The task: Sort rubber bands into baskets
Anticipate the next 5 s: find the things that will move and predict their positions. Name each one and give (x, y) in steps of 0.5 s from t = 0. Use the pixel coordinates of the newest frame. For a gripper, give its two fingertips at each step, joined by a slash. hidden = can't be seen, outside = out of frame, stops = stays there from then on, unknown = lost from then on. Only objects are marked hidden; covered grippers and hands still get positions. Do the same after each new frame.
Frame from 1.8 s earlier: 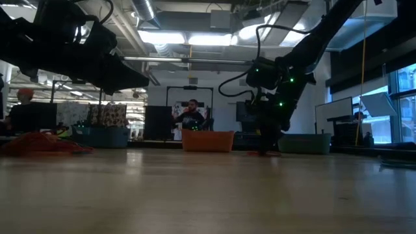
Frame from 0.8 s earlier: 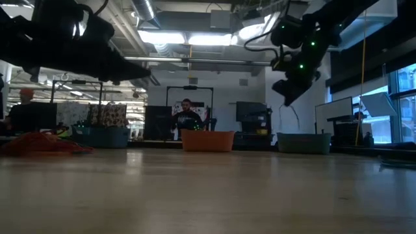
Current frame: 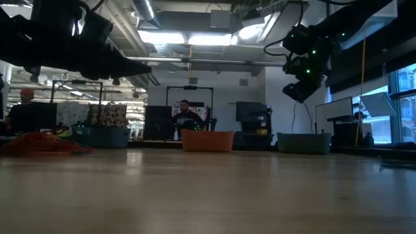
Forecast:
thin red rubber band: (73, 148) (73, 148) (73, 148) (73, 148) (73, 148) (73, 148) (73, 148) (97, 142) (127, 135) (157, 128) (173, 125)
robot's left gripper: (150, 69)/(150, 70) (150, 69)/(150, 70) (150, 71)/(150, 71) (150, 71)/(150, 70) (143, 98)/(141, 96) (99, 127)/(98, 126) (77, 150)/(75, 151) (84, 147)/(84, 147) (135, 106)/(134, 106) (167, 96)/(167, 96) (188, 89)/(188, 89)
robot's right gripper: (301, 100)/(301, 100) (302, 113)/(305, 111) (294, 117)/(301, 114) (256, 103)/(261, 103) (238, 112)/(239, 113) (241, 133)/(242, 133) (241, 141)/(243, 140) (241, 140)/(242, 139) (236, 137)/(237, 137) (205, 113)/(207, 119) (177, 103)/(180, 110)

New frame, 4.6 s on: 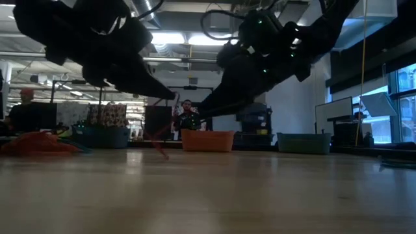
thin red rubber band: (162, 127) (175, 124) (178, 123) (188, 121) (235, 110) (273, 109) (297, 123) (302, 135) (302, 140) stops
robot's left gripper: (172, 97)/(172, 97) (189, 87)/(189, 87) (191, 85)/(190, 85) (172, 96)/(169, 94) (152, 122)/(148, 122) (152, 122)/(149, 122) (152, 122)/(149, 122) (152, 122)/(148, 121) (101, 132)/(99, 132) (72, 142)/(70, 144) (68, 152)/(63, 155)
robot's right gripper: (197, 108)/(199, 115) (176, 101)/(178, 107) (178, 105)/(178, 105) (189, 107)/(189, 107) (236, 89)/(236, 89) (273, 92)/(273, 92) (295, 108)/(295, 108) (299, 119)/(306, 116) (296, 119)/(303, 117) (298, 122)/(304, 121) (293, 125)/(303, 123)

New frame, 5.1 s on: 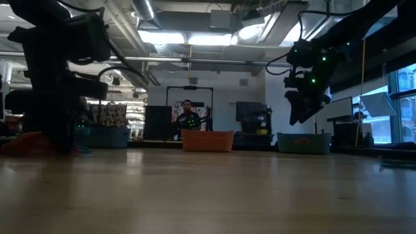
thin red rubber band: (47, 144) (57, 144) (71, 139) (84, 137) (97, 135) (127, 125) (169, 121) (175, 144) (178, 154) stops
thin red rubber band: (47, 145) (56, 145) (70, 140) (82, 138) (95, 137) (123, 129) (167, 124) (170, 145) (171, 155) stops
bunch of red rubber bands: (43, 144) (52, 144) (67, 141) (80, 139) (93, 138) (120, 132) (165, 130) (164, 147) (164, 155) stops
wide orange rubber band: (52, 152) (66, 150) (88, 139) (102, 147) (106, 155) (112, 156) (125, 157) stops
robot's left gripper: (68, 152)/(64, 154) (75, 142)/(74, 142) (93, 126)/(92, 126) (109, 120)/(108, 120) (119, 121)/(115, 120) (149, 93)/(145, 92) (170, 77)/(170, 77) (178, 108)/(177, 109) (165, 111)/(166, 111) (161, 116)/(161, 117) (159, 118)/(159, 119)
robot's right gripper: (291, 122)/(301, 121) (283, 119)/(291, 119) (276, 115)/(284, 118) (262, 105)/(266, 109) (255, 112)/(258, 116) (253, 113)/(255, 117) (250, 111)/(252, 115) (244, 111)/(243, 116) (211, 131)/(216, 133) (196, 158)/(202, 156) (202, 160)/(202, 160)

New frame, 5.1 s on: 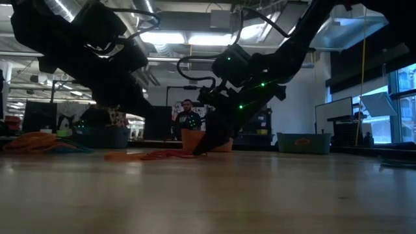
thin red rubber band: (178, 154) (182, 154) (188, 154) (199, 153) (205, 150) (219, 142) (277, 116) (296, 110) hidden hidden hidden
robot's left gripper: (160, 117)/(160, 118) (163, 111)/(162, 111) (163, 103)/(162, 103) (160, 105)/(159, 105) (156, 112)/(154, 114) (151, 124)/(150, 126) (154, 123)/(153, 125) stops
robot's right gripper: (202, 160)/(202, 160) (207, 158)/(208, 158) (208, 158)/(208, 158) (220, 151)/(220, 151) (229, 137)/(229, 137) (231, 123)/(231, 123) (283, 87)/(283, 87) (294, 102)/(294, 102) (310, 127)/(316, 122) (294, 129)/(301, 128) (303, 145)/(311, 144)

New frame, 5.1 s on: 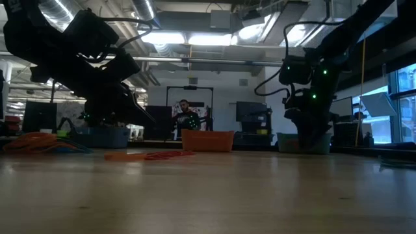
thin red rubber band: (298, 142) hidden hidden hidden hidden (292, 134) (291, 135) hidden hidden hidden (300, 125)
robot's right gripper: (301, 147)/(309, 146) (294, 152)/(301, 149) (284, 140)/(292, 136) (283, 135)/(290, 131) (285, 130)/(292, 127) (291, 129)/(298, 125) (283, 131)/(286, 126) (288, 142)/(286, 134) (283, 141)/(281, 135) (285, 134)/(285, 133) (301, 116)/(301, 116)

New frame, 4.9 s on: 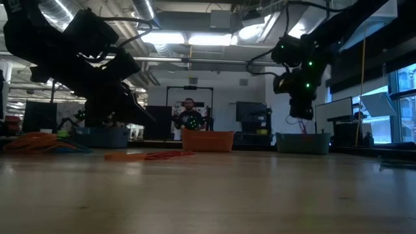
thin red rubber band: (171, 155) (171, 155) (171, 155) (171, 155) (171, 155) (171, 155) (171, 155) (179, 155) (209, 153) (243, 145) (275, 125)
bunch of red rubber bands: (164, 155) (164, 155) (164, 155) (164, 155) (164, 155) (164, 155) (164, 155) (167, 155) (174, 155) (178, 155) (178, 155)
robot's right gripper: (295, 114)/(295, 114) (301, 127)/(302, 126) (283, 122)/(288, 120) (234, 106)/(235, 108) (206, 134)/(205, 132) (190, 152)/(191, 149) (192, 152)/(192, 152) (202, 152)/(202, 152) (242, 142)/(242, 142) (275, 131)/(275, 131) (295, 102)/(295, 102)

